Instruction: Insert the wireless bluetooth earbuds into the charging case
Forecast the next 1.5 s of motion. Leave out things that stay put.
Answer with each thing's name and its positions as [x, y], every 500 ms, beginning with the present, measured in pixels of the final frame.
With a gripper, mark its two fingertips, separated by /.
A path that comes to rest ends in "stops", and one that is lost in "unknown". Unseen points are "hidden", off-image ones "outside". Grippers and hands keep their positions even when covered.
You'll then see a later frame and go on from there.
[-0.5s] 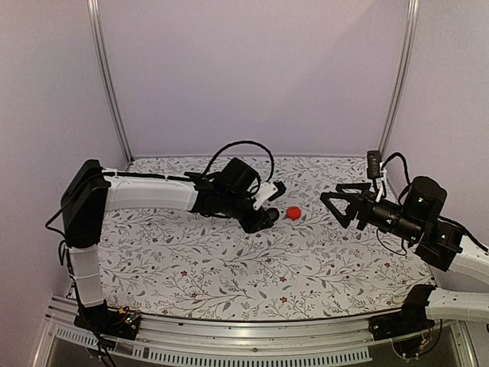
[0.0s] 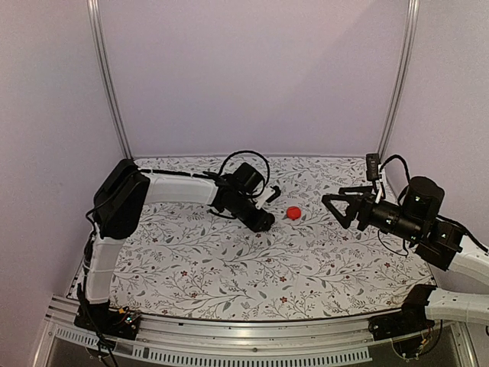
robot's left gripper: [261, 222]/[268, 227] [255, 222]/[270, 233] [216, 164]/[238, 174] [155, 169]/[177, 166]
robot's right gripper: [324, 197]/[340, 191] [322, 198]/[339, 192] [327, 189]/[344, 185] [335, 184]/[350, 184]

